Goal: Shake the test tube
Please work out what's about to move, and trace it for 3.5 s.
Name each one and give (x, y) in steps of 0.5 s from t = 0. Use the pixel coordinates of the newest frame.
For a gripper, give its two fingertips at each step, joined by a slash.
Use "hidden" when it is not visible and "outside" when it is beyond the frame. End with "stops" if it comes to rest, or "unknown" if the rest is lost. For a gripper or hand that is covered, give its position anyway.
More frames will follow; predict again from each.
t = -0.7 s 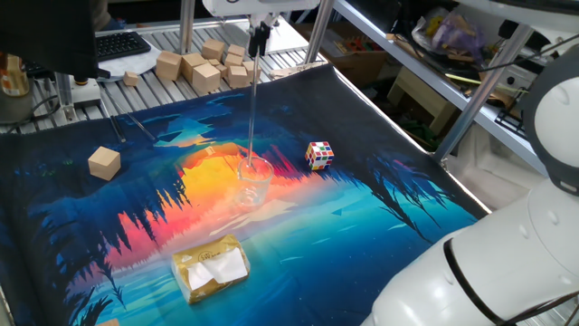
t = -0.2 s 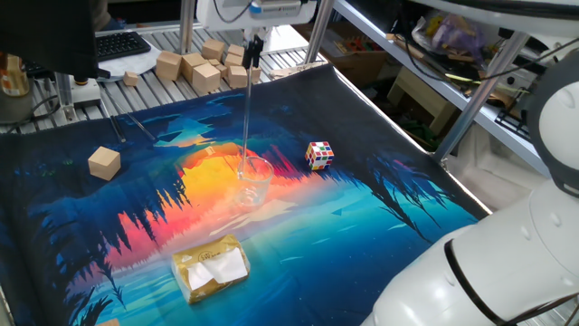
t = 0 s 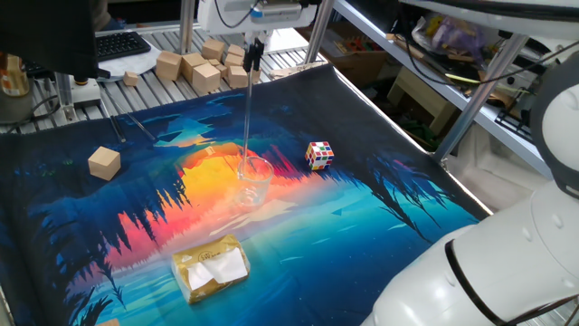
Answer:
clear glass test tube: (247, 120) (248, 121) (248, 123) (247, 124) (247, 125) (247, 126) (242, 131) (228, 152)
robot gripper: (248, 72)/(256, 71) (248, 79)/(257, 79) (249, 85)/(257, 84) (248, 90)/(256, 89) (246, 95)/(255, 94) (246, 97)/(254, 96) (236, 99)/(264, 95) (228, 100)/(270, 93)

